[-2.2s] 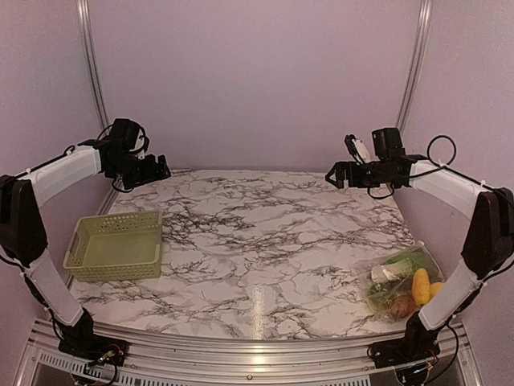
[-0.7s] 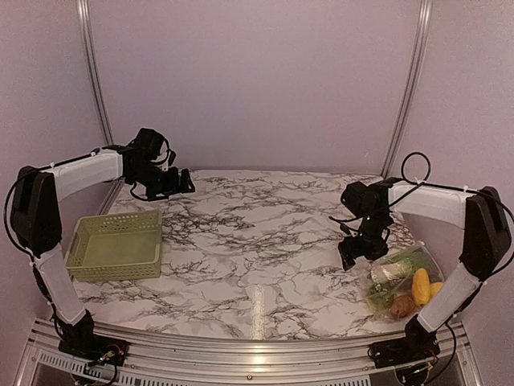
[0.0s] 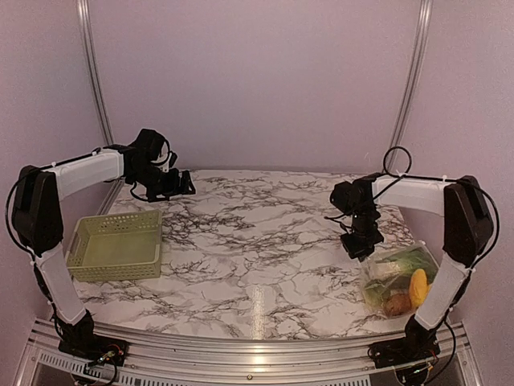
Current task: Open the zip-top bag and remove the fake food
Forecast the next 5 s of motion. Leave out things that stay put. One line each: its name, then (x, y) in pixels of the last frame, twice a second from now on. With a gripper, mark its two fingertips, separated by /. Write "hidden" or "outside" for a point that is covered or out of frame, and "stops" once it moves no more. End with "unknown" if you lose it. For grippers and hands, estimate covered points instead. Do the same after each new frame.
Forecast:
clear zip-top bag: (399, 281) (323, 242) (288, 228) (288, 228) (288, 228) (288, 228) (285, 210) (275, 189) (256, 198) (248, 225) (251, 221)
toy bok choy: (402, 266) (325, 227) (289, 214) (289, 214) (289, 214) (289, 214) (281, 198) (262, 185) (239, 202) (234, 234) (246, 229)
long bright green toy cucumber: (396, 261) hidden hidden hidden hidden hidden (258, 189) (248, 182) (224, 194) (215, 225) (223, 226)
yellow toy lemon: (432, 294) (352, 253) (316, 235) (316, 235) (316, 235) (316, 235) (312, 215) (299, 195) (281, 210) (274, 242) (280, 236)
orange toy mango: (418, 289) (329, 249) (292, 236) (292, 237) (292, 237) (292, 237) (290, 225) (279, 211) (259, 229) (248, 264) (255, 260)
brown toy potato: (397, 305) (310, 261) (275, 247) (275, 247) (275, 247) (275, 247) (277, 240) (275, 229) (263, 243) (255, 264) (258, 251)
robot's left gripper: (169, 198)/(194, 192) (170, 200)/(194, 192) (175, 200)/(198, 189) (177, 198)/(200, 186) (176, 199)/(198, 188) (172, 196)/(195, 185) (165, 192)/(189, 180) (170, 175)/(192, 164) (169, 163)/(188, 156) (190, 169)/(200, 181) (204, 174)/(213, 189)
robot's right gripper: (360, 260)/(360, 260) (274, 206)/(274, 206) (274, 189)/(288, 193) (332, 196)/(342, 203) (328, 212)/(335, 219) (320, 211)/(323, 216) (312, 191)/(312, 191) (283, 144)/(283, 144) (247, 157)/(247, 157) (254, 196)/(254, 196) (256, 181)/(256, 181)

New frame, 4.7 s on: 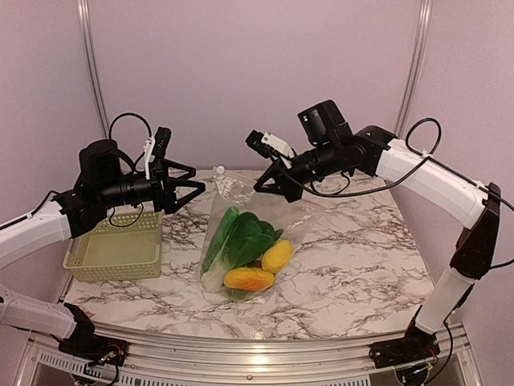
clear zip-top bag: (251, 237) (251, 220) (251, 225) (250, 228) (250, 229) (249, 229) (248, 230) (245, 229) (239, 220) (230, 213) (230, 213)
toy bok choy: (239, 249) (246, 228) (243, 233) (241, 236) (240, 236) (240, 236) (239, 237) (235, 237) (233, 228) (226, 220) (224, 222)
long bright green toy cucumber: (219, 239) (222, 225) (220, 228) (219, 229) (219, 229) (219, 229) (218, 230) (214, 228) (209, 219) (202, 212) (202, 215)
yellow toy lemon: (276, 256) (280, 236) (276, 243) (274, 247) (273, 247) (273, 247) (272, 247) (267, 251) (258, 248) (249, 242) (249, 239)
orange toy mango: (249, 279) (254, 259) (249, 265) (246, 267) (246, 267) (246, 267) (246, 267) (239, 268) (231, 262) (223, 255) (225, 254)
brown toy potato: (255, 268) (257, 250) (254, 255) (252, 257) (252, 257) (252, 257) (252, 257) (247, 260) (241, 256) (235, 250) (235, 248)
robot's left gripper: (196, 172)/(205, 188) (215, 168)/(221, 182) (223, 179)/(223, 180) (226, 182)/(226, 182) (228, 182)/(228, 182) (227, 180)/(227, 180) (227, 184)/(227, 184) (226, 180)/(226, 180) (207, 168)/(207, 168) (193, 158)/(193, 158) (208, 157)/(208, 157)
robot's right gripper: (255, 189)/(255, 189) (256, 180)/(256, 180) (256, 185)/(256, 185) (243, 175)/(248, 160) (220, 181)/(223, 170) (221, 177)/(221, 175) (227, 181)/(227, 179) (245, 185)/(246, 184) (262, 190)/(262, 188) (284, 204)/(285, 203) (289, 212)/(294, 204)

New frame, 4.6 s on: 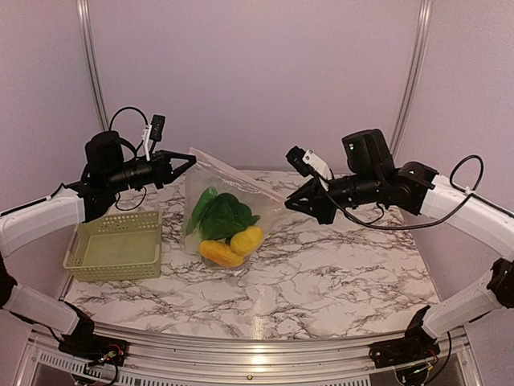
clear zip-top bag: (227, 211) (231, 213) (234, 215) (234, 218) (236, 223) (237, 226) (240, 222) (280, 196) (276, 195) (253, 207) (246, 211)
toy bok choy: (223, 218) (224, 223) (225, 229) (226, 230) (227, 233) (227, 234) (230, 231) (276, 201) (271, 198) (251, 207) (248, 212)
long bright green toy cucumber: (200, 211) (203, 216) (205, 222) (206, 221) (206, 223) (206, 224) (209, 221) (257, 197) (258, 196) (240, 203) (237, 207)
yellow toy lemon: (247, 240) (251, 238) (255, 235) (256, 240) (255, 248) (255, 252) (257, 248) (293, 225) (284, 222) (256, 229) (248, 232)
orange toy mango: (221, 253) (226, 254) (231, 255) (229, 258) (227, 263) (225, 267) (229, 264) (275, 237) (273, 232) (258, 237) (254, 240)
brown toy potato: (233, 249) (236, 247) (239, 246) (239, 249) (237, 255) (237, 259) (241, 256) (294, 237) (295, 234) (281, 234) (274, 237)
robot's left gripper: (193, 158)/(193, 158) (218, 162)/(218, 162) (222, 169)/(222, 169) (223, 175)/(223, 175) (222, 175)/(222, 175) (221, 175)/(221, 175) (219, 169)/(219, 170) (186, 144)/(205, 139) (191, 175)/(211, 160) (206, 189)/(229, 172) (184, 214)/(195, 206)
robot's right gripper: (288, 205)/(289, 203) (283, 199)/(291, 187) (281, 169)/(296, 146) (271, 179)/(279, 165) (270, 183)/(276, 172) (269, 194)/(274, 185) (265, 193)/(265, 193) (290, 159)/(290, 159) (272, 160)/(272, 160) (243, 164)/(243, 164) (243, 172)/(243, 172)

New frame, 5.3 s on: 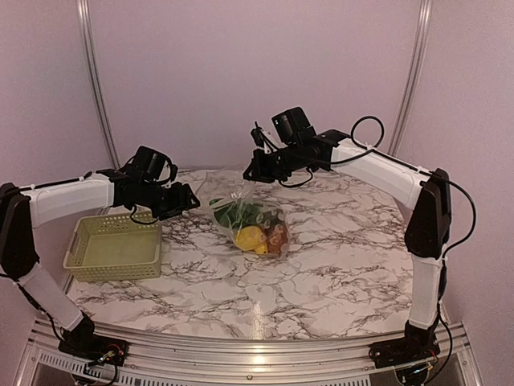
clear zip-top bag: (246, 214) (248, 227) (249, 233) (251, 237) (251, 242) (252, 245) (251, 245) (251, 244) (254, 244) stops
toy bok choy: (247, 217) (243, 228) (244, 234) (244, 240) (243, 246) (243, 249) (243, 249) (243, 248) (245, 245) stops
long bright green toy cucumber: (236, 212) (234, 222) (236, 230) (238, 238) (236, 245) (237, 251) (236, 250) (236, 248) (238, 245) stops
yellow toy lemon: (250, 238) (252, 249) (253, 253) (254, 257) (255, 262) (257, 264) (257, 263) (256, 262) (259, 260) stops
orange toy mango: (257, 244) (262, 248) (264, 249) (266, 251) (268, 253) (270, 253) (270, 253) (270, 252) (272, 250) stops
brown toy potato: (277, 239) (281, 238) (280, 236) (280, 234) (279, 234) (279, 235) (279, 236) (280, 236) (284, 235) (287, 234) (288, 233)
robot's left gripper: (181, 211)/(198, 203) (197, 190)/(209, 196) (217, 233)/(224, 240) (208, 235)/(216, 243) (210, 244)/(217, 250) (211, 255)/(219, 261) (214, 257)/(226, 267) (205, 253)/(215, 258) (216, 239)/(224, 242) (213, 253)/(225, 256) (220, 266)/(225, 268)
robot's right gripper: (246, 177)/(246, 177) (243, 198)/(243, 198) (246, 216)/(246, 216) (232, 208)/(232, 208) (229, 222)/(229, 222) (235, 236)/(235, 236) (229, 229)/(229, 229) (226, 227)/(226, 227) (227, 229)/(227, 229) (229, 235)/(229, 235) (231, 241)/(231, 241)

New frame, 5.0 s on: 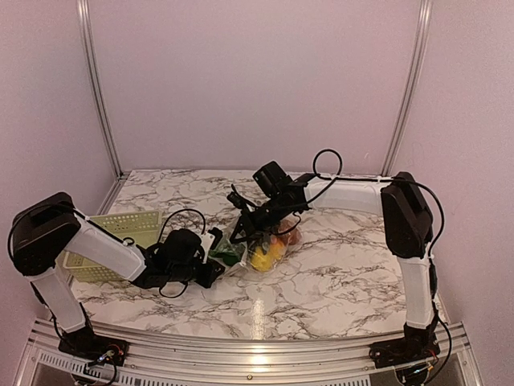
clear zip-top bag: (255, 244) (255, 244) (255, 240) (254, 235) (254, 232) (257, 232) (260, 232) (262, 234) (266, 234) stops
toy bok choy: (248, 246) (248, 245) (247, 239) (247, 234) (248, 230) (249, 229) (245, 229) (235, 226) (213, 221) (159, 209) (134, 215)
long bright green toy cucumber: (242, 246) (242, 245) (242, 238) (244, 233) (245, 231) (246, 230) (248, 229) (249, 226) stops
yellow toy lemon: (260, 259) (260, 260) (258, 257) (256, 254) (256, 251) (255, 250) (251, 248) (249, 247) (246, 247) (250, 243) (250, 243)
brown toy potato: (288, 233) (288, 233) (288, 235) (288, 235) (289, 234) (289, 233) (292, 236) (301, 240) (305, 239) stops
robot's left gripper: (220, 267)/(224, 269) (217, 254)/(223, 256) (219, 247)/(234, 248) (220, 243)/(236, 236) (220, 238)/(236, 228) (229, 240)/(243, 230) (235, 225)/(235, 225) (227, 218)/(227, 218) (207, 209)/(207, 209) (147, 190)/(147, 190) (125, 198)/(125, 198)
robot's right gripper: (232, 242)/(232, 242) (232, 246)/(232, 246) (223, 223)/(223, 223) (226, 205)/(235, 208) (276, 196)/(288, 200) (278, 210)/(282, 212) (286, 214)/(286, 214) (299, 215)/(299, 215) (307, 217)/(307, 217) stops

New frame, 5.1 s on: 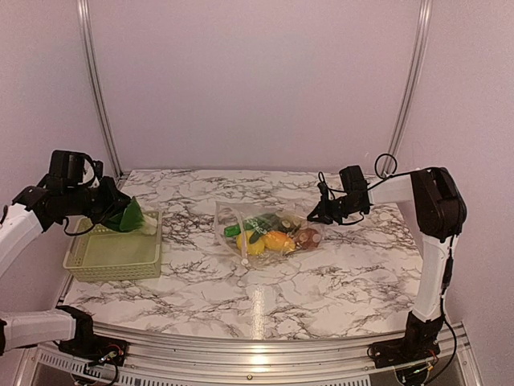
clear zip-top bag: (268, 232) (268, 232) (268, 232) (268, 232) (267, 232) (268, 232) (268, 232) (270, 232) (274, 229) (281, 228) (281, 228)
toy bok choy: (127, 217) (130, 218) (137, 228) stops
long bright green toy cucumber: (251, 225) (251, 225) (251, 225) (251, 225) (251, 225) (251, 226) (250, 229) (247, 229) (236, 219) (187, 222) (145, 196)
green perforated basket: (116, 246) (122, 240) (133, 232) stops
yellow toy lemon: (251, 243) (251, 243) (251, 243) (251, 243) (252, 243) (252, 242) (254, 243) (258, 246) (263, 241) (268, 239) (268, 239)
orange toy mango: (279, 241) (279, 241) (279, 241) (279, 241) (279, 241) (279, 241) (279, 241) (279, 240) (279, 234) (285, 232) (285, 232)
robot's left gripper: (130, 200)/(130, 200) (119, 212)/(119, 212) (108, 236)/(119, 224) (118, 206)/(131, 192) (210, 221)/(218, 216) (231, 219)/(238, 218) (232, 229)/(245, 233) (229, 238)/(236, 242) (216, 233)/(222, 235) (166, 243)/(173, 243) (146, 220)/(150, 212)
robot's right gripper: (309, 219)/(309, 219) (309, 216)/(309, 216) (309, 217)/(309, 217) (308, 218)/(308, 218) (308, 219)/(308, 219) (307, 219)/(307, 219) (307, 220)/(307, 220) (308, 220)/(308, 220) (312, 222)/(312, 222) (321, 220)/(321, 220) (321, 219)/(321, 219)

